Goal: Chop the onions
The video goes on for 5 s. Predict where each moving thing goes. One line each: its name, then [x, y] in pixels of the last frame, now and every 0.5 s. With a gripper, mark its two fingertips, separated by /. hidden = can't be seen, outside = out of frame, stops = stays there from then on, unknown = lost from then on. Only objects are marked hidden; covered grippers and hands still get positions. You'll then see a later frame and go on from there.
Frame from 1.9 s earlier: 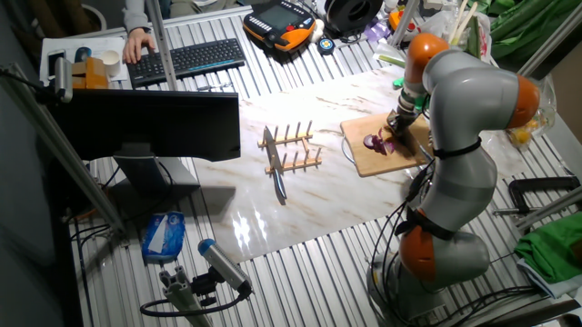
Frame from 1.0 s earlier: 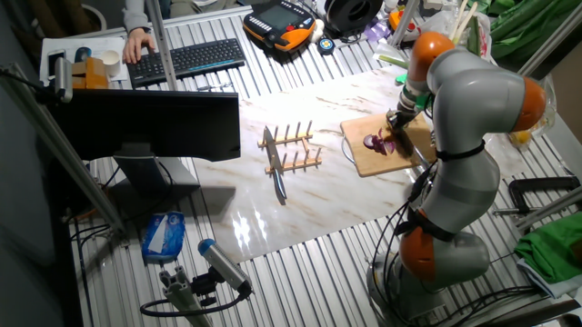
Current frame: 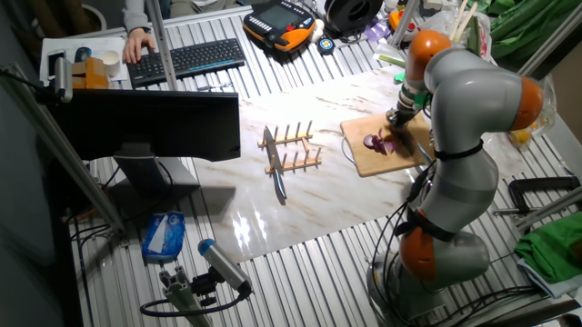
steel cleaver: [403, 136] [402, 137] [401, 138] [400, 140] [398, 142] [398, 143] [398, 143] [402, 141] [398, 138] [392, 140] [389, 142]
robot gripper: [393, 125]/[397, 123] [392, 126]/[396, 124] [391, 128]/[395, 125] [390, 129]/[394, 126] [389, 130]/[393, 127] [389, 130]/[393, 128] [389, 130]/[394, 128] [393, 126]/[397, 124] [389, 123]/[393, 121] [382, 125]/[387, 123] [380, 126]/[385, 124]

